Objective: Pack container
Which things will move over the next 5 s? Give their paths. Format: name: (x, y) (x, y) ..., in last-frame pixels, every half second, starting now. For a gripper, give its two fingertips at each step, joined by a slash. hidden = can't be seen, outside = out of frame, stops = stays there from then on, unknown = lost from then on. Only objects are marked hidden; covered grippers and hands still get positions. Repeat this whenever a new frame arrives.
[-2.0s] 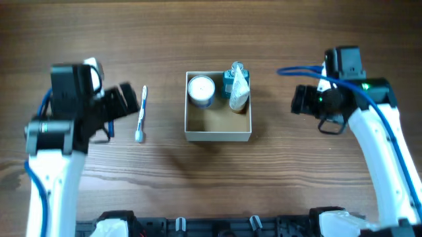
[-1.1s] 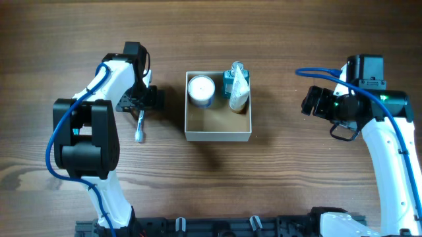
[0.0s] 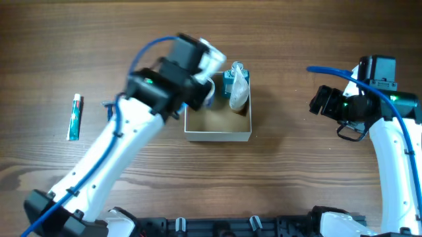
blue and white toothbrush: (191, 96) hidden hidden hidden (225, 122) stops
blue razor: (110, 118) (110, 118) (110, 118) (110, 118) (110, 118) (110, 118) (113, 118) (167, 117) (210, 115) stops
robot's left gripper: (197, 81)/(197, 81) (218, 104)/(218, 104) (222, 116)/(222, 116) (218, 113)/(220, 120) (123, 75)/(151, 83) (105, 111)/(128, 107) (115, 118)/(120, 117) (157, 83)/(157, 83) (214, 110)/(214, 110) (91, 80)/(117, 80) (69, 118)/(91, 110)
robot's right gripper: (313, 104)/(344, 117) (313, 103)/(344, 117) (313, 103)/(344, 117) (313, 104)/(344, 117) (312, 106)/(344, 119) (322, 104)/(353, 119) stops

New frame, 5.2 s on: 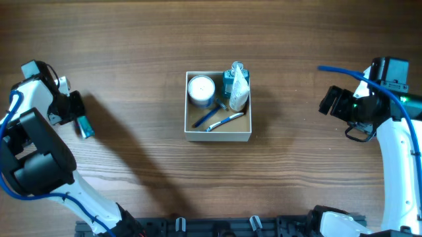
teal toothpaste tube: (79, 118) (131, 87) (194, 104) (211, 115) stops
robot's left gripper: (76, 117)/(85, 114) (105, 80)/(106, 80) (211, 102)/(212, 103) (193, 90)/(213, 107) (110, 67)/(145, 65) (107, 126)/(144, 126) (107, 130)/(144, 129) (108, 130)/(144, 130) (108, 134)/(145, 134) (109, 125)/(145, 127) (109, 125)/(145, 127)
robot's right gripper: (323, 104)/(355, 119) (323, 104)/(355, 119) (323, 104)/(355, 119) (318, 100)/(350, 112) (292, 58)/(325, 58) (300, 122)/(335, 124) (307, 124)/(343, 126) (299, 122)/(334, 120) stops

